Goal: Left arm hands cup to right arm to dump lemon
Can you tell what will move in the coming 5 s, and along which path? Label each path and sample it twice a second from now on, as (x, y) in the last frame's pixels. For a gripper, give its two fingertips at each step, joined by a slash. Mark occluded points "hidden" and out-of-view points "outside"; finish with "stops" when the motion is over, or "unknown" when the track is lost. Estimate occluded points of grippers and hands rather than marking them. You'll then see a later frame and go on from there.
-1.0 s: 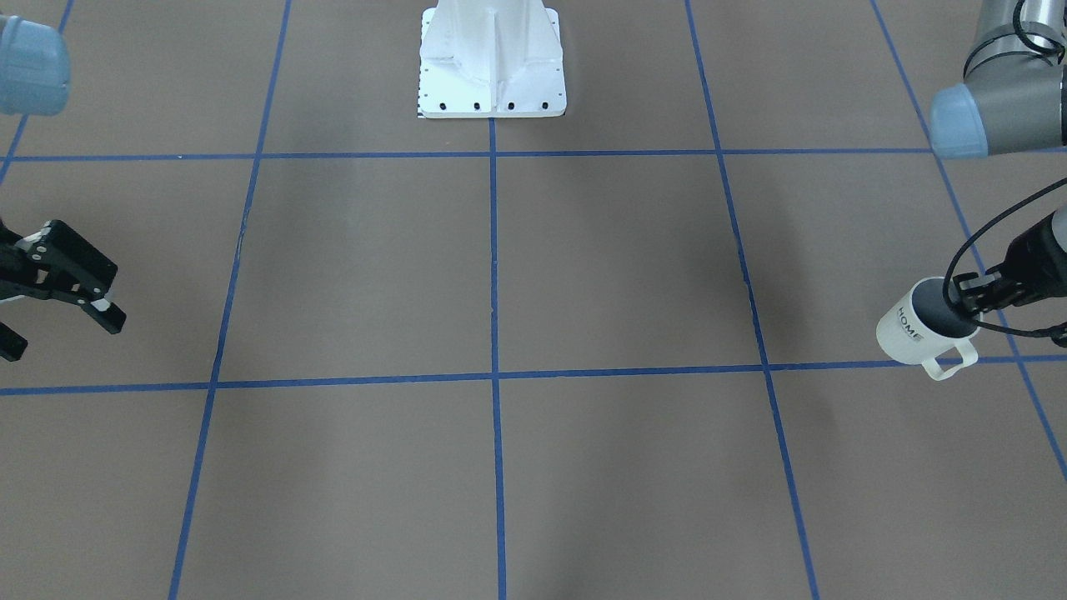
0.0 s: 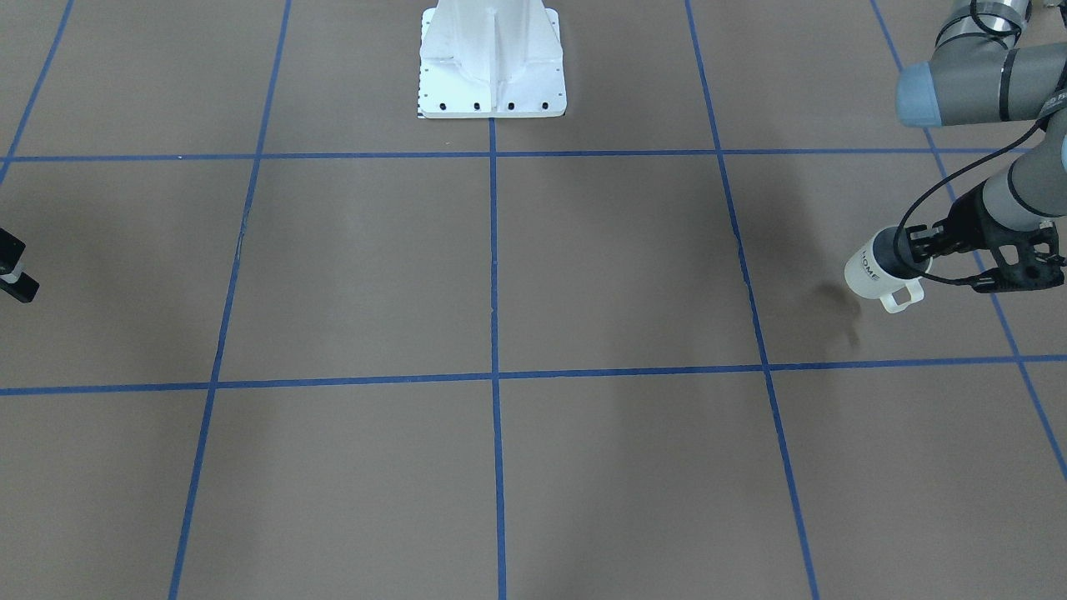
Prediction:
white mug: (885, 268) (871, 255) (864, 250) stops
robot's left gripper: (914, 255)/(911, 255) (901, 245)/(898, 245) (891, 243)/(884, 243) (907, 237)/(871, 238) (946, 226)/(883, 222) (1033, 235)/(964, 224) outside/(1051, 222) outside outside outside outside
robot's right gripper: (23, 285)/outside (25, 281)/outside (22, 280)/outside (18, 282)/outside outside outside outside stops

